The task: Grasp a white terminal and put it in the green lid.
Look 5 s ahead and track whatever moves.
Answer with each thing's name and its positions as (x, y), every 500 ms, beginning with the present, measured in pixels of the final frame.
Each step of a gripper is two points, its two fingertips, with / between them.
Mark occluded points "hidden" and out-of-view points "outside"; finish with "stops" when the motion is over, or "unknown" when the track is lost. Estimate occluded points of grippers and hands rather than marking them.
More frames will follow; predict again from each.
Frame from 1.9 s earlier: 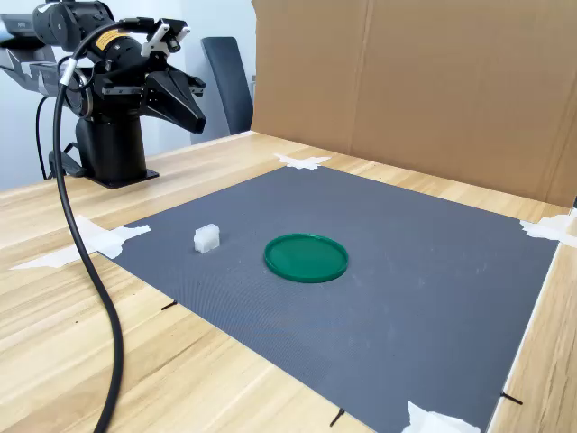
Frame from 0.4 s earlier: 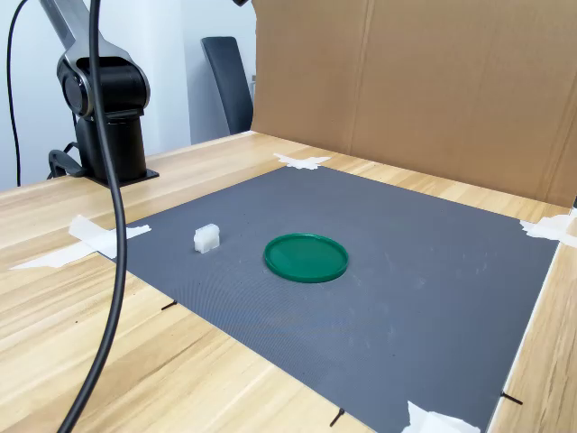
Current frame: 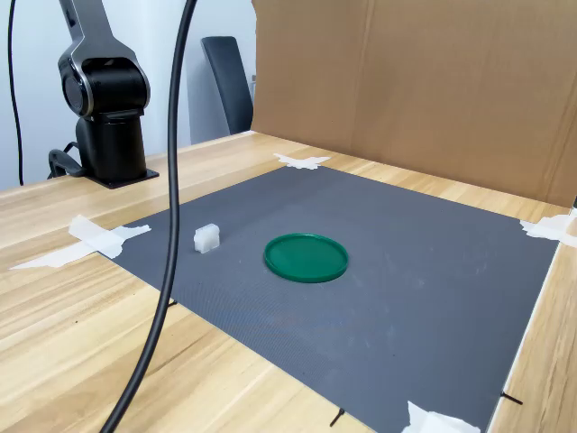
black robot gripper: outside (334, 34)/(331, 32) (403, 37)/(399, 35) (377, 88)/(374, 85) (351, 128)/(348, 124) (287, 110)/(284, 108) (243, 107)/(241, 105) (212, 125)/(210, 122) (180, 143)/(178, 140) (172, 163)/(170, 159) (187, 191)/(185, 187)

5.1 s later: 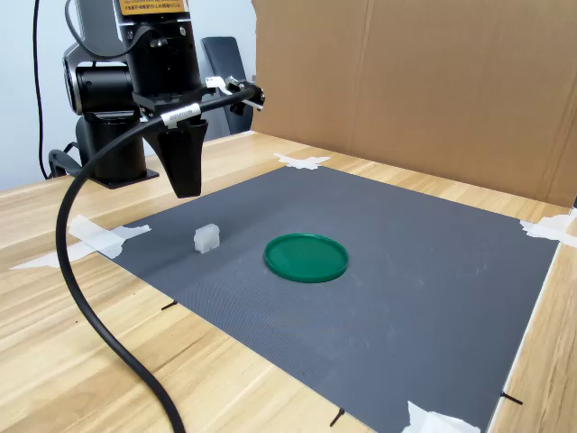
white terminal block: (206, 238) (206, 238) (206, 238) (206, 238) (206, 238) (206, 238) (215, 232) (261, 203) (290, 193) (296, 214) (299, 240)
black robot gripper: (189, 197)/(188, 193) (200, 208)/(197, 205) (201, 220)/(190, 209) (202, 231)/(182, 213) (222, 232)/(193, 217) (217, 252)/(191, 235) (217, 248)/(201, 237) (257, 219)/(246, 212) (283, 207)/(276, 203) (288, 228)/(283, 222) (297, 248)/(289, 237)

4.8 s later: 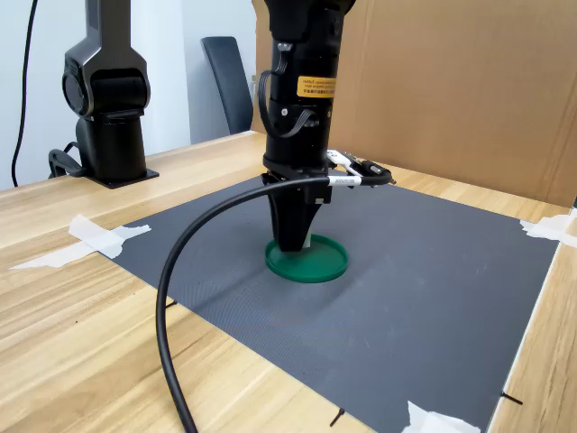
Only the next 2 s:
black robot gripper: (291, 251)/(287, 244) (305, 244)/(293, 228) outside outside (187, 90)/(191, 88)

